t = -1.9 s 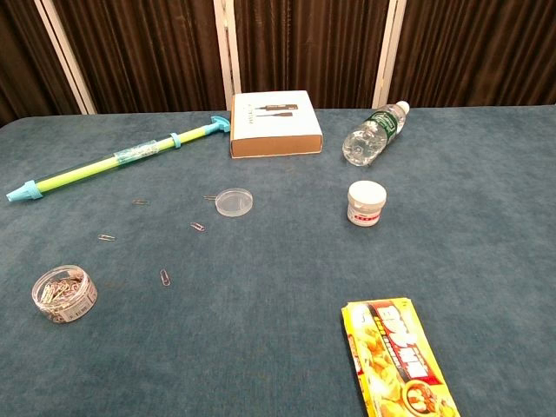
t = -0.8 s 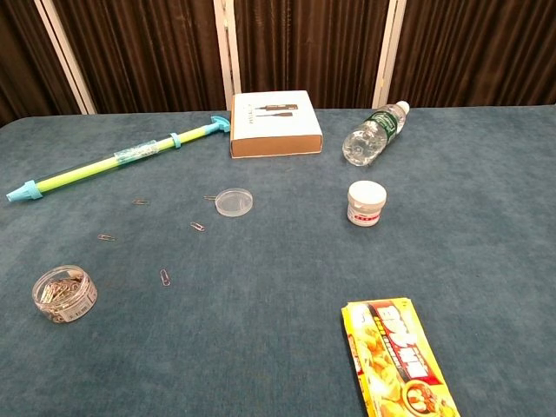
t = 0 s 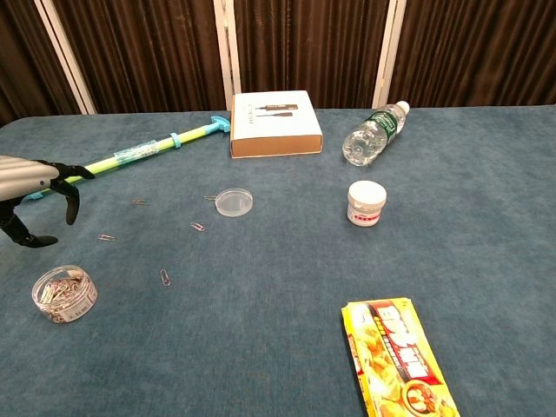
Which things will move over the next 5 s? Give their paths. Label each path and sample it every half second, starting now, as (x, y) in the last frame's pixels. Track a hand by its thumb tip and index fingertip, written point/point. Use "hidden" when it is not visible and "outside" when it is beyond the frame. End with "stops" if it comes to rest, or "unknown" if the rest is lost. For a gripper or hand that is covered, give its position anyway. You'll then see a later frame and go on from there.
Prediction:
metal paper clip: (107, 237) (107, 237) (107, 237) (107, 237) (107, 237) (107, 236) (103, 224) (94, 230) (71, 261) (46, 265) (50, 280)
left robot hand: (57, 240)/(69, 223) (76, 238)/(85, 223) (96, 240)/(104, 228) (104, 240)/(106, 234) (107, 240)/(107, 235) (109, 240)/(106, 235) (106, 228)/(102, 223) (96, 234)/(92, 229) (73, 264)/(71, 260) (48, 269)/(46, 265) (44, 276)/(51, 267)

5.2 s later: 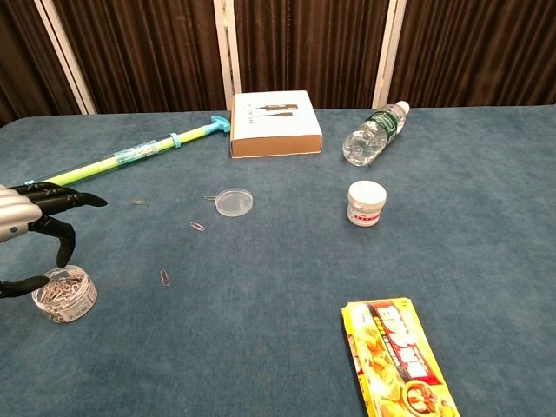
left robot hand: (49, 279)/(61, 267) (40, 265)/(55, 247) (42, 211)/(54, 186) (59, 187)/(65, 161) (83, 190)/(88, 174) (109, 188)/(111, 177) (124, 199)/(127, 188) (133, 206)/(136, 196) (134, 207)/(137, 197) (137, 207)/(140, 197) (137, 205)/(135, 200)

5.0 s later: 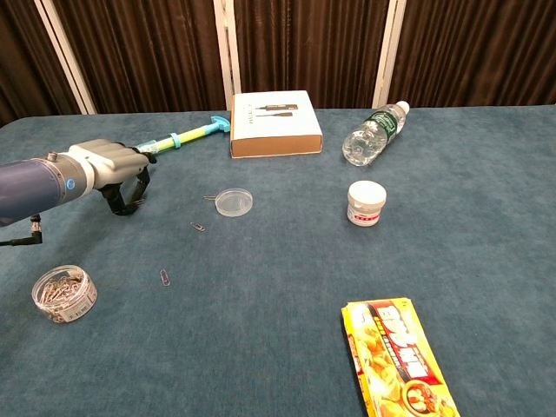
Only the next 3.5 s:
metal paper clip: (138, 202) (133, 197) (120, 189) (97, 208) (102, 231) (76, 250) (44, 264) (49, 280)
left robot hand: (137, 205)/(135, 200) (133, 201)/(129, 196) (119, 193)/(115, 188) (97, 212)/(91, 207) (103, 235)/(96, 229) (76, 254)/(70, 249) (45, 269)/(40, 263) (36, 282)/(48, 264)

